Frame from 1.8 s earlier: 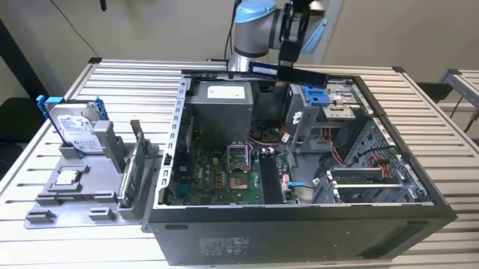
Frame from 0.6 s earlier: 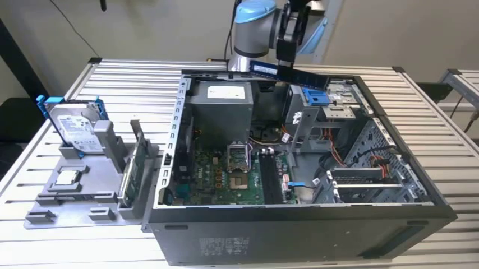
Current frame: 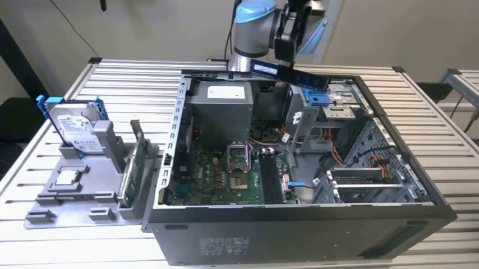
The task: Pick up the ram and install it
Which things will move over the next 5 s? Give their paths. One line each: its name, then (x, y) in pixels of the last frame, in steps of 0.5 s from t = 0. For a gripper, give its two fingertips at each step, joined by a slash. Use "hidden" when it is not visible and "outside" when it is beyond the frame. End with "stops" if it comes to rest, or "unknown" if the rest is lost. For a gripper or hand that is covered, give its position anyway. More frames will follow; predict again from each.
RAM stick: (290, 75) (290, 75) (290, 76) (290, 76) (290, 76) (290, 77) (291, 77) (292, 78) (294, 80) (296, 82) (297, 84)
gripper: (284, 75)/(283, 76) (284, 75)/(283, 76) (284, 75)/(283, 77) (284, 75)/(283, 77) (284, 75)/(283, 77) (284, 75)/(283, 77) (285, 76)/(283, 77) (286, 76)/(284, 77) (287, 78)/(286, 79) (289, 80)/(288, 81) (291, 83)/(290, 84)

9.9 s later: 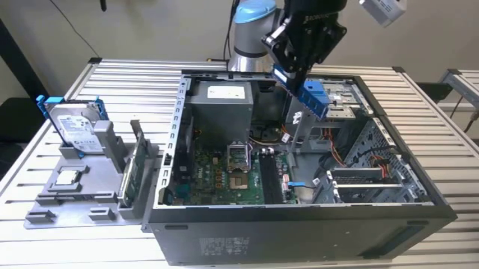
RAM stick: (299, 92) (299, 92) (299, 93) (298, 93) (298, 94) (298, 94) (297, 95) (296, 97) (295, 101) (295, 105) (294, 112)
gripper: (295, 88)/(292, 89) (295, 89)/(292, 89) (295, 89)/(292, 90) (295, 89)/(292, 90) (295, 90)/(292, 90) (295, 90)/(292, 90) (295, 91)/(292, 91) (294, 92)/(292, 92) (294, 94)/(292, 94) (293, 99)/(291, 98) (292, 103)/(290, 103)

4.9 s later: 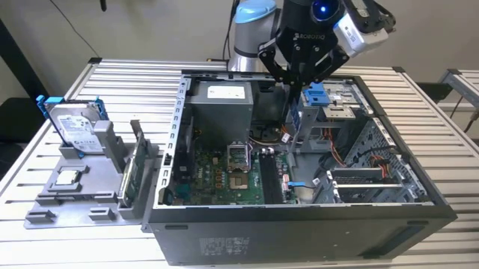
RAM stick: (294, 111) (293, 116) (292, 121) (290, 126) (290, 127) (290, 128) (289, 131) (289, 135) (288, 139) (287, 142) (286, 146)
gripper: (293, 102)/(290, 102) (291, 106)/(289, 106) (290, 110)/(288, 110) (289, 114)/(287, 114) (289, 116)/(286, 116) (289, 117)/(286, 117) (288, 118)/(286, 118) (287, 122)/(285, 122) (286, 125)/(284, 125) (286, 128)/(283, 128) (285, 131)/(283, 131)

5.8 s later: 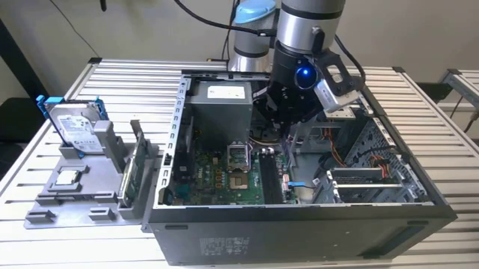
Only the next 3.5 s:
RAM stick: (285, 151) (284, 154) (283, 158) (283, 161) (282, 164) (281, 166) (281, 169) (281, 170)
gripper: (283, 136)/(281, 136) (283, 138)/(281, 138) (282, 141)/(280, 141) (281, 144)/(279, 144) (280, 147)/(278, 147) (280, 150)/(278, 150) stops

